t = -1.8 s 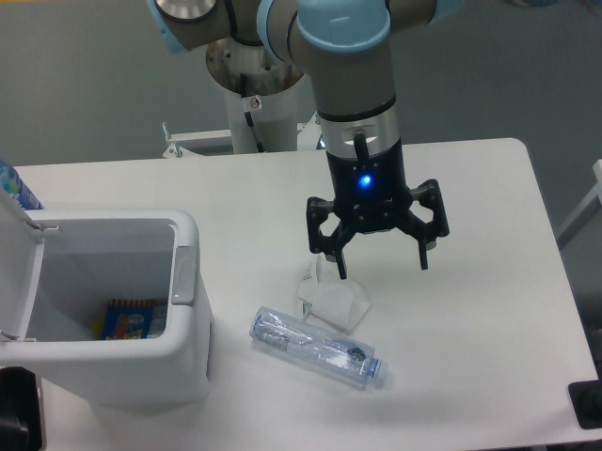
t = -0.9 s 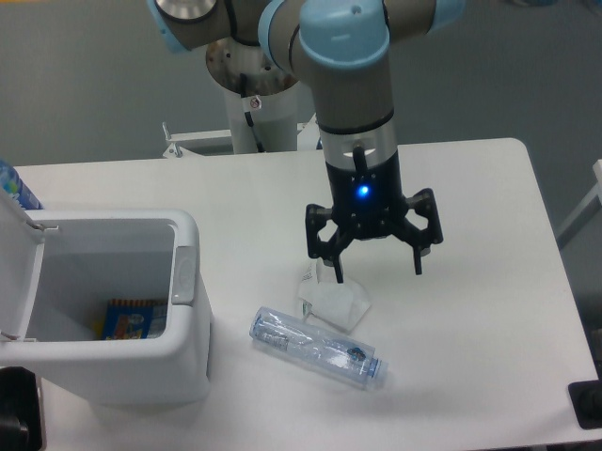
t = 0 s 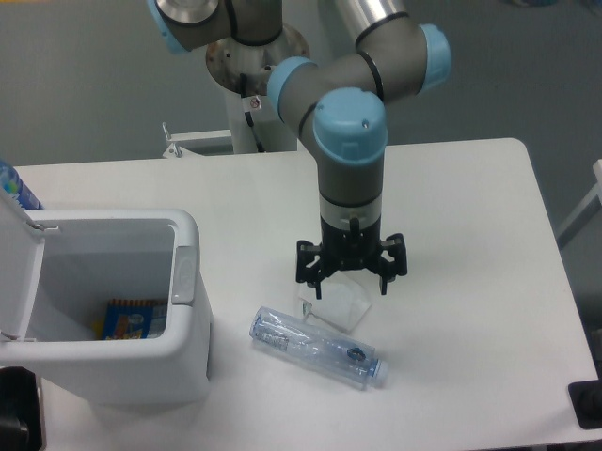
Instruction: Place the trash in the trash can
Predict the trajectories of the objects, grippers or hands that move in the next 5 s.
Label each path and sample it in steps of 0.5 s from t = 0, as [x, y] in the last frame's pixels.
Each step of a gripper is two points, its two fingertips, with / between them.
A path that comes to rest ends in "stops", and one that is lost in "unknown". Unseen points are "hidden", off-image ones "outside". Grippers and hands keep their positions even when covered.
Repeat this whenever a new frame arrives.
crumpled white wrapper: [333, 298] [333, 298] [333, 298] [333, 298] [348, 298] [381, 300] [414, 301] [399, 317] [304, 304] [169, 277] [109, 274]
gripper: [380, 289]/[321, 293] [375, 296]/[322, 300] [375, 296]/[325, 300] [365, 298]/[335, 300] [351, 299]/[350, 299] [372, 293]/[371, 293] [411, 286]/[410, 286] [419, 297]/[417, 298] [298, 279]/[297, 279] [156, 234]/[154, 233] [80, 243]/[78, 243]

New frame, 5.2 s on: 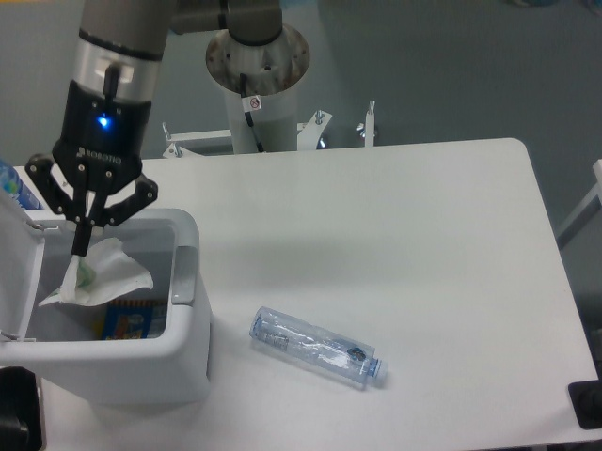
crumpled white wrapper: [100, 276] [112, 301] [116, 308] [128, 317] [135, 320] stops
gripper: [79, 253]/[77, 253] [95, 280]/[93, 279] [102, 295]/[100, 295] [116, 297]/[86, 293] [137, 289]/[60, 276] [210, 276]/[129, 270] [298, 265]/[217, 270] [374, 264]/[315, 290] [420, 288]/[383, 323] [409, 324]/[378, 360] [409, 344]/[383, 384]

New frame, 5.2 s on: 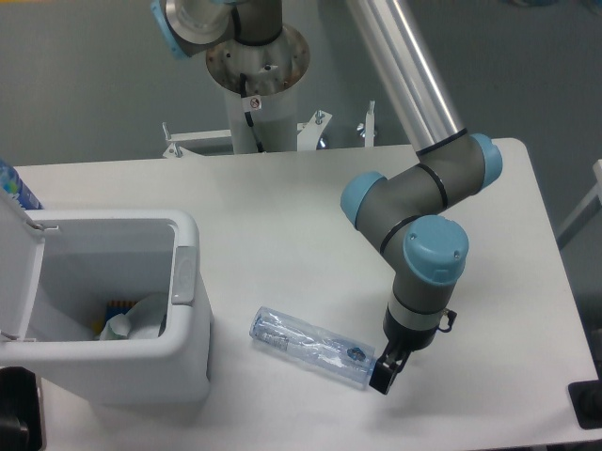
clear plastic bottle: [317, 347] [317, 347] [317, 347] [317, 347] [317, 346] [318, 343] [321, 341] [328, 345] [336, 347] stops
gripper: [410, 349]/[385, 389] [408, 354]/[382, 394] [402, 359]/[379, 394] [398, 361]/[376, 394] [392, 366]/[376, 390] [389, 369]/[377, 387] [392, 371]/[380, 388] [401, 374]/[390, 389] [409, 375]/[402, 385] [410, 374]/[404, 383] [412, 370]/[405, 379]

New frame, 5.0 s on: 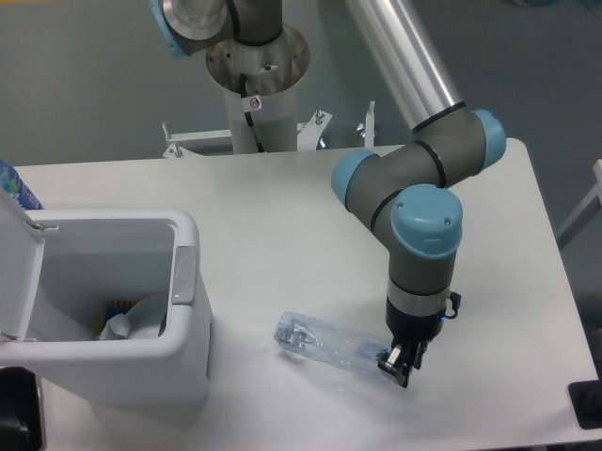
clear plastic bottle: [340, 348] [342, 346] [346, 345] [355, 345] [374, 345] [369, 327] [327, 281] [195, 253] [132, 259] [111, 267] [111, 275]
gripper: [412, 370]/[405, 379] [413, 367]/[407, 375] [414, 365]/[409, 372] [424, 360]/[419, 367] [454, 353]/[448, 360] [453, 326]/[445, 332] [412, 258]/[401, 261] [249, 236]/[233, 237] [139, 260]/[123, 260] [103, 291]/[87, 291] [117, 302]/[103, 302]

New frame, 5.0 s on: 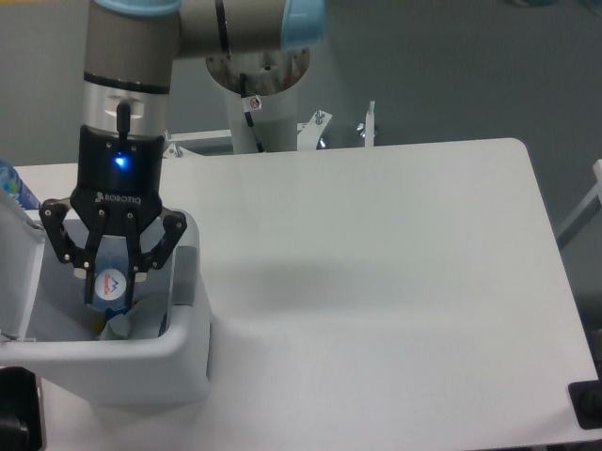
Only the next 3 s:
clear plastic bottle: [111, 275] [107, 283] [96, 287] [98, 299] [110, 317] [76, 319] [70, 321]
gripper: [117, 302]/[103, 302] [111, 305]/[97, 303] [94, 311]/[81, 309] [91, 306]/[75, 304] [115, 302]/[53, 293] [173, 283]/[90, 274] [349, 246]/[266, 259]

